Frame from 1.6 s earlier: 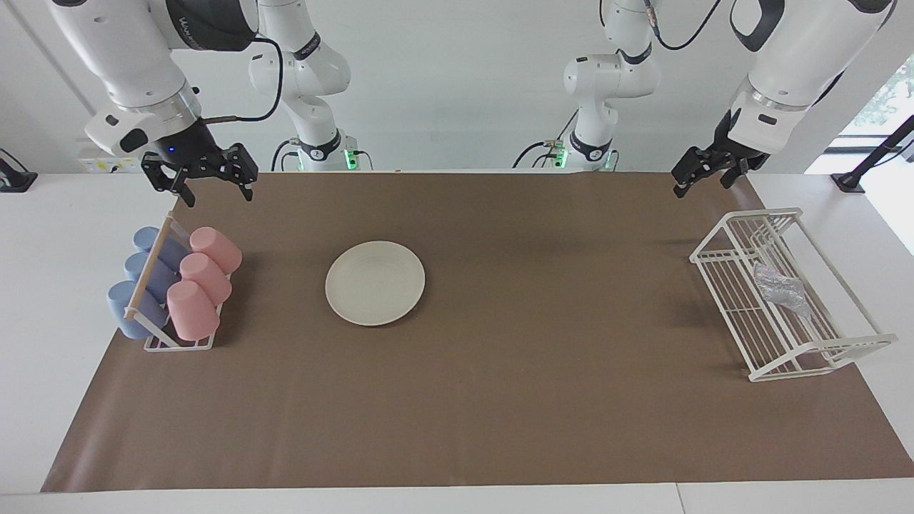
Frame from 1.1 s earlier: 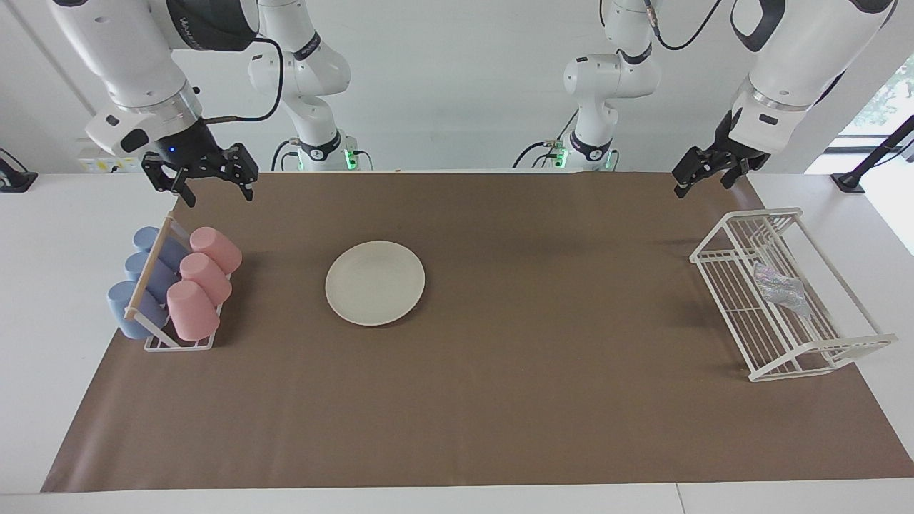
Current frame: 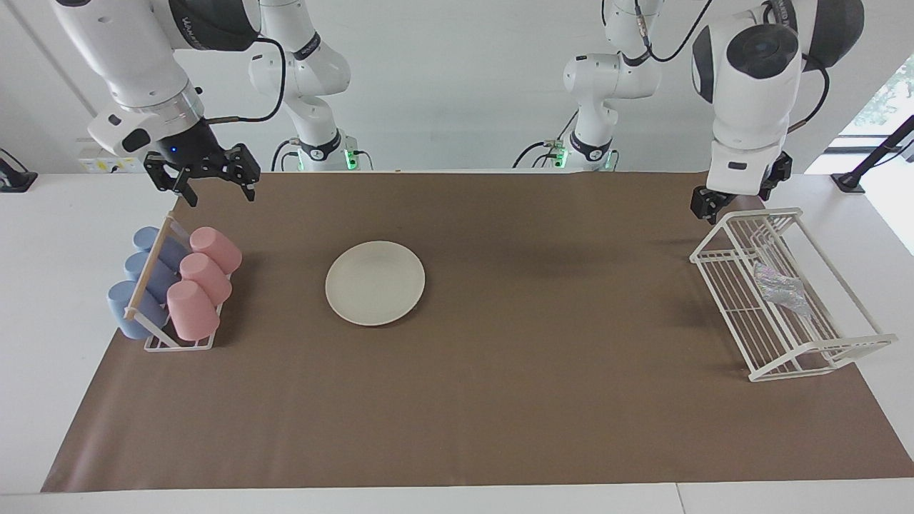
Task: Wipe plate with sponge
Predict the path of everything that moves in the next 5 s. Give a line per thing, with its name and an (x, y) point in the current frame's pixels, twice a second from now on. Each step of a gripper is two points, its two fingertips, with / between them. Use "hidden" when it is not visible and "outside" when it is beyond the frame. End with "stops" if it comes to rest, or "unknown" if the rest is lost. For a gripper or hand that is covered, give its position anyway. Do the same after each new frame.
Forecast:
silver mesh sponge: (781, 290) (781, 290) (781, 290) (781, 290) (785, 293) (792, 293) (769, 263) (691, 222) (631, 204) (558, 200) (523, 197)
robot's left gripper: (715, 220)/(763, 198) (735, 276)/(782, 250) (742, 300)/(786, 275) (749, 300)/(791, 276) (768, 293)/(777, 287) (775, 290)/(777, 289) (768, 254)/(771, 252) (689, 214)/(691, 213) (645, 199)/(646, 199) (571, 191)/(571, 192) (537, 190)/(537, 191)
robot's right gripper: (196, 203)/(250, 198) (196, 203)/(249, 198) (198, 200)/(250, 201) (214, 194)/(257, 209) (279, 184)/(305, 212) (344, 169)/(353, 203) (359, 175)/(368, 208) (374, 180)/(385, 212) (412, 182)/(412, 217) (469, 172)/(469, 206) (491, 162)/(499, 193)

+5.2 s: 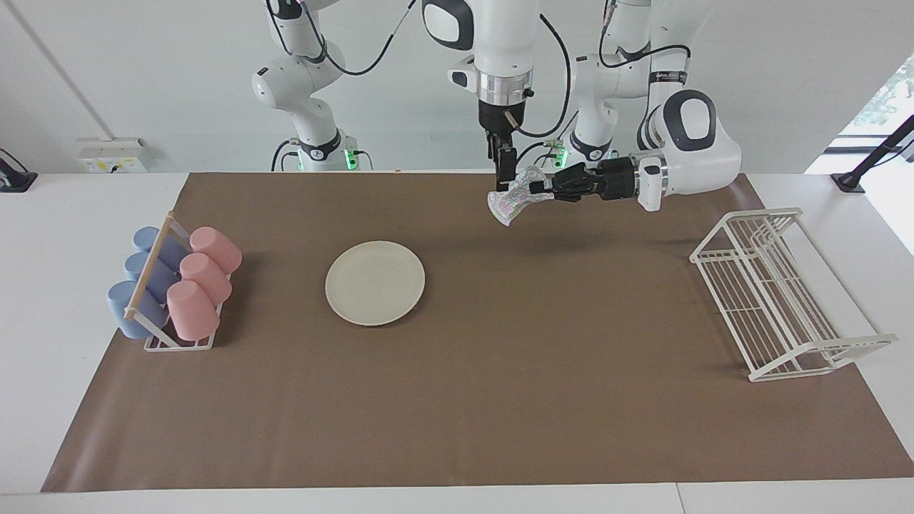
silver mesh sponge: (517, 197) (513, 196) (511, 196) (511, 195) (512, 193) (504, 199) (459, 223) (398, 255) (377, 270) (375, 279) (380, 279)
robot's left gripper: (533, 189)/(533, 190) (529, 186)/(529, 188) (529, 186)/(529, 187) (526, 185)/(526, 186) (526, 184)/(526, 185) (528, 176)/(527, 186) (563, 171)/(577, 185) (622, 183)/(654, 185) (669, 183)/(711, 177) (672, 199)/(715, 192) (675, 199)/(718, 192)
robot's right gripper: (494, 160)/(502, 191) (501, 174)/(512, 204) (499, 177)/(512, 207) (503, 188)/(511, 205) (510, 193)/(512, 197) (509, 195)/(510, 198) (464, 222)/(466, 226) (383, 257)/(386, 259) (376, 265)/(380, 266) (374, 277)/(377, 278) (384, 277)/(387, 279)

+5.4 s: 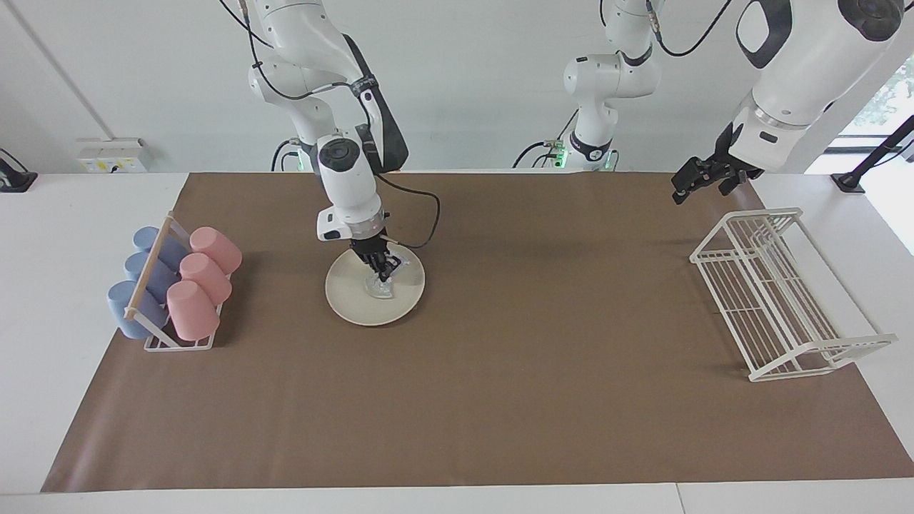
silver mesh sponge: (384, 280) (364, 288) (377, 284) (394, 278) (386, 282) (383, 284) (384, 283) (371, 286) (409, 259) (429, 222) (449, 202)
robot's left gripper: (680, 199)/(722, 191) (680, 199)/(723, 191) (680, 199)/(723, 191) (680, 199)/(723, 191) (680, 199)/(723, 191) (680, 199)/(723, 191) (680, 199)/(723, 191) (680, 199)/(723, 191) (677, 196)/(719, 188) (659, 191)/(694, 187) (612, 181)/(626, 190)
robot's right gripper: (382, 278)/(385, 280) (357, 289)/(360, 291) (375, 285)/(378, 287) (392, 279)/(394, 281) (356, 292)/(359, 293) (392, 280)/(394, 282) (380, 284)/(383, 286) (364, 291)/(367, 292) (403, 262)/(406, 265) (425, 226)/(427, 229) (450, 200)/(451, 203)

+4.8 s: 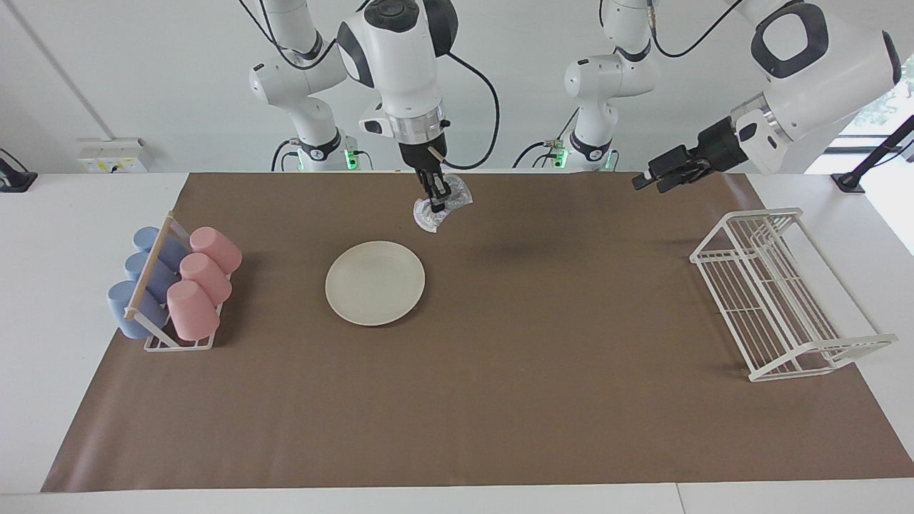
silver mesh sponge: (441, 203) (460, 201) (466, 206) (466, 207) (466, 208) (466, 210) (466, 213) (484, 217) (528, 217) (582, 212) (645, 210)
robot's left gripper: (635, 184)/(657, 188) (579, 175)/(586, 192) (516, 180)/(522, 202) (483, 177)/(492, 200) (476, 189)/(478, 195) (474, 192)/(475, 193) (475, 192)/(475, 193) (488, 200)/(489, 201) (531, 199)/(532, 200) (582, 195)/(584, 195) (642, 193)/(645, 192)
robot's right gripper: (438, 207)/(440, 210) (455, 206)/(457, 209) (461, 211)/(462, 214) (461, 211)/(462, 214) (461, 211)/(462, 214) (460, 211)/(462, 215) (457, 202)/(467, 226) (413, 218)/(435, 245) (330, 224)/(368, 241) (248, 214)/(296, 221) (222, 210)/(273, 211)

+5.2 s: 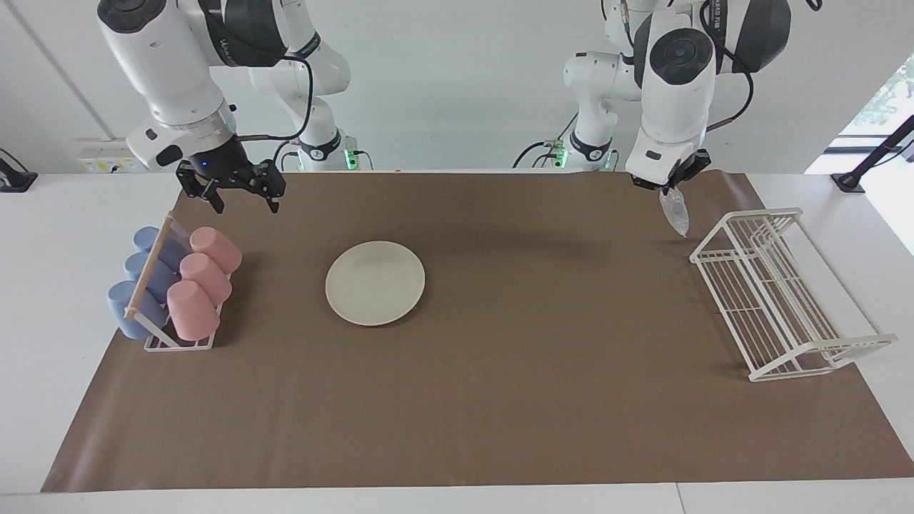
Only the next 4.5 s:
silver mesh sponge: (674, 208) (730, 238) (766, 267) (779, 282) stops
robot's left gripper: (669, 191)/(671, 190) (719, 224)/(722, 223) (750, 257)/(753, 256) (764, 268)/(767, 268) (759, 273)/(761, 272) (745, 278)/(774, 267) (721, 279)/(766, 262) (709, 252)/(758, 232) (714, 204)/(755, 189) (685, 188)/(725, 177)
robot's right gripper: (223, 210)/(274, 210) (210, 209)/(262, 208) (198, 207)/(250, 206) (181, 203)/(235, 202) stops

